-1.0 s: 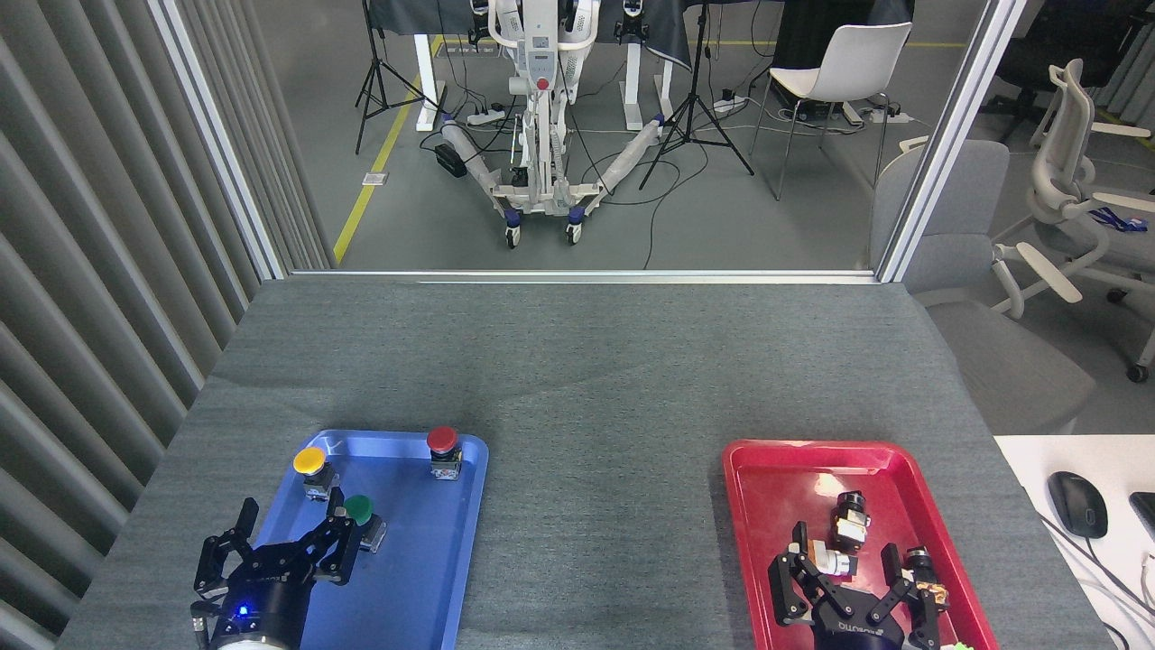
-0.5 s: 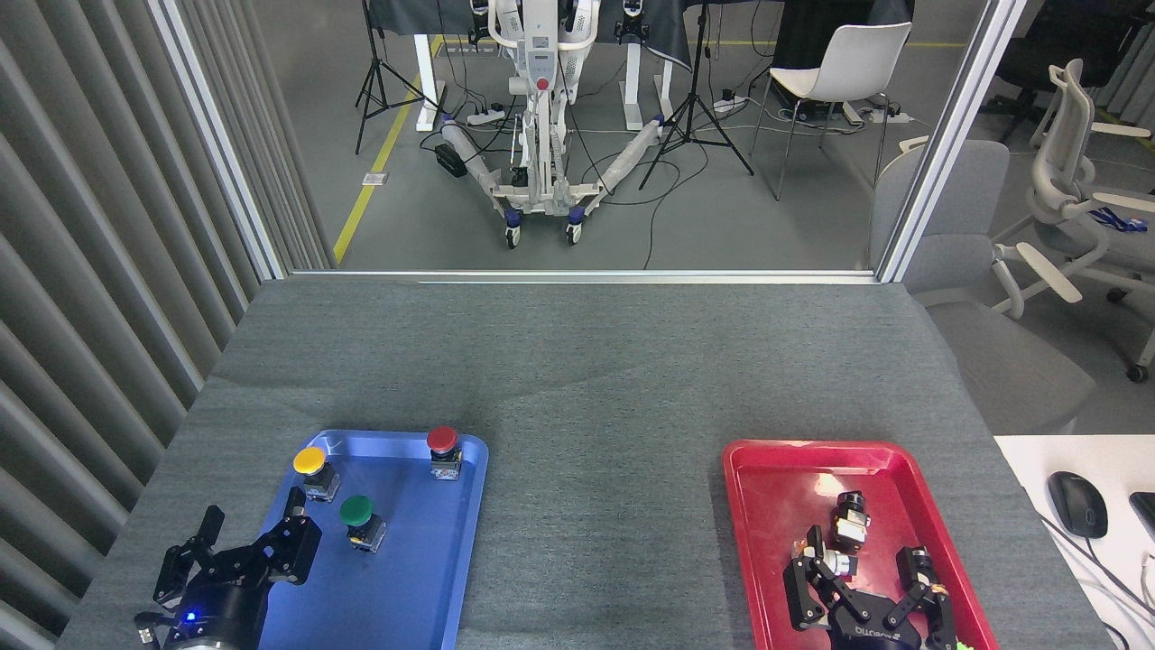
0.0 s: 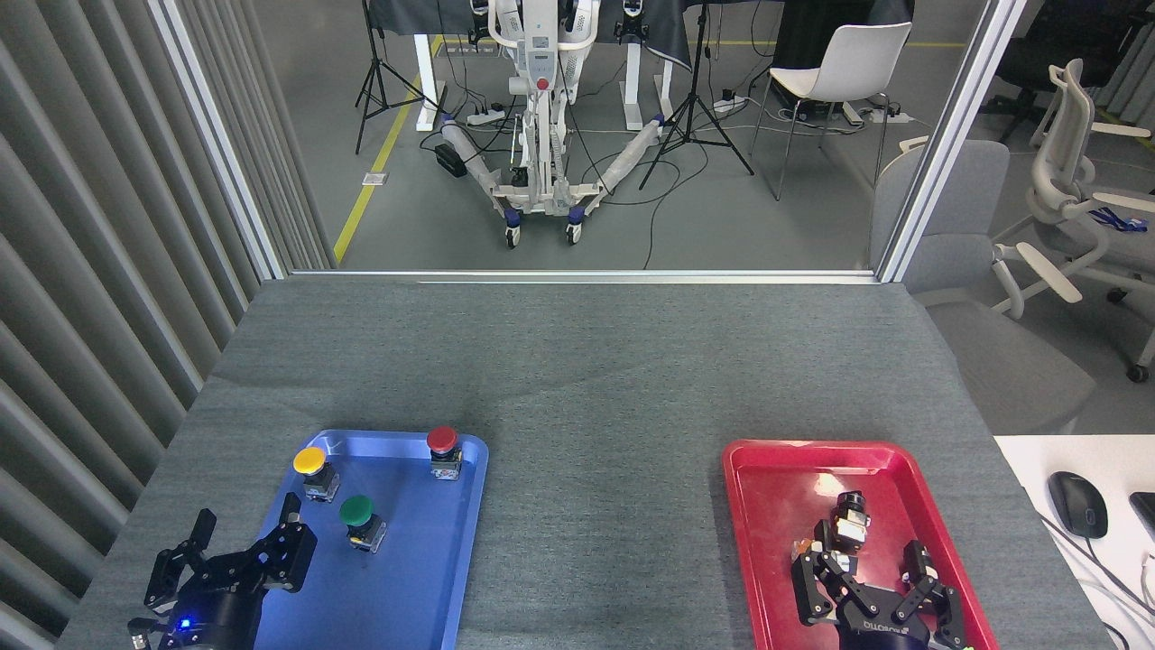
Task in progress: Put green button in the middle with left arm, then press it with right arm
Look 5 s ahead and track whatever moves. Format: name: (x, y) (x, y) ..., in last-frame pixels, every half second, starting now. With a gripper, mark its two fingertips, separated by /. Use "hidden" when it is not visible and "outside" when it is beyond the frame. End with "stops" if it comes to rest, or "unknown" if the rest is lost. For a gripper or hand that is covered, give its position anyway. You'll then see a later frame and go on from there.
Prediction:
green push button: (363, 524) (363, 524) (363, 524) (363, 524) (363, 524) (363, 524) (363, 524) (363, 524) (360, 524) (423, 512) (585, 495)
robot's left gripper: (208, 508)/(286, 492) (208, 517)/(287, 501) (213, 517)/(291, 502) (222, 513)/(299, 500) (221, 516)/(298, 502) (221, 517)/(298, 504) (270, 543)/(341, 548) (334, 523)/(399, 532) (376, 505)/(385, 506) (393, 485)/(393, 485) (615, 475)/(615, 475)
robot's right gripper: (907, 544)/(824, 526) (909, 540)/(825, 524) (893, 530)/(812, 516) (874, 521)/(795, 513) (872, 516)/(791, 514) (872, 518)/(790, 520) (866, 513)/(784, 515) (865, 501)/(783, 503) (852, 490)/(770, 491) stops

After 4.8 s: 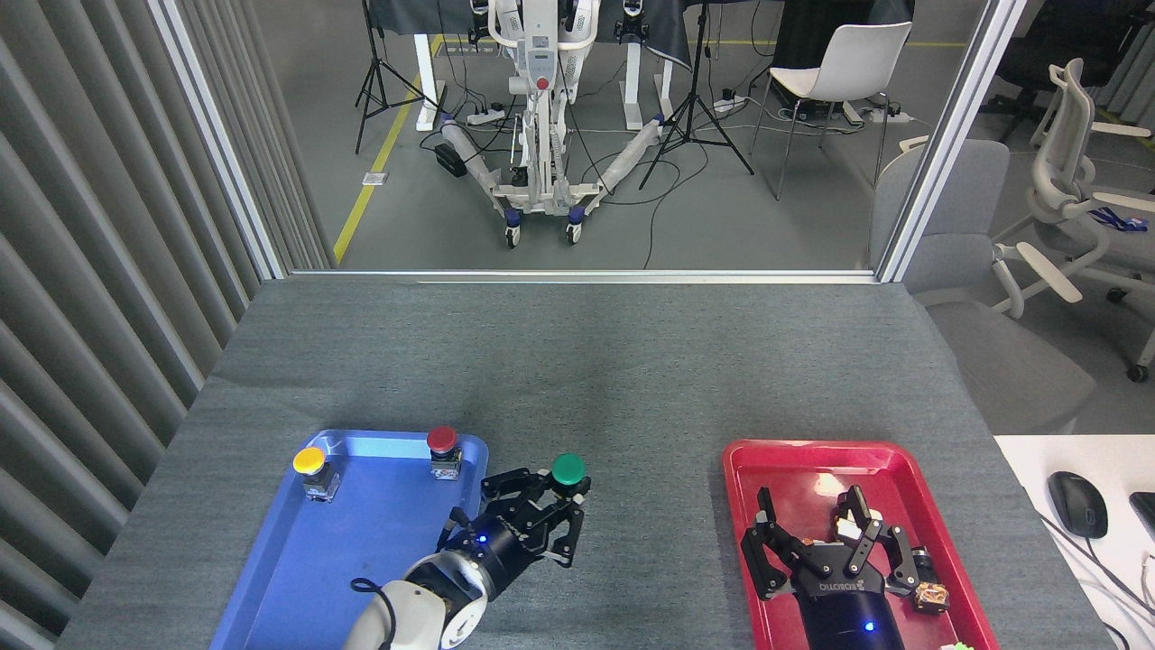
green push button: (567, 484) (626, 520) (623, 536) (620, 544) stops
robot's left gripper: (577, 465)/(577, 465) (640, 504)/(640, 504) (633, 519)/(639, 525) (601, 506)/(650, 554) (502, 492)/(561, 535) (292, 520)/(367, 524) (269, 507)/(342, 500) (268, 505)/(341, 497) (268, 491)/(341, 484) (257, 464)/(332, 458) (261, 460)/(335, 455)
robot's right gripper: (848, 490)/(765, 493) (840, 493)/(758, 495) (827, 491)/(745, 494) (795, 486)/(725, 491) (690, 475)/(679, 477) (619, 511)/(609, 513) (620, 531)/(611, 533) (631, 527)/(621, 528) (630, 539)/(620, 540) (705, 474)/(625, 475) (825, 517)/(740, 514)

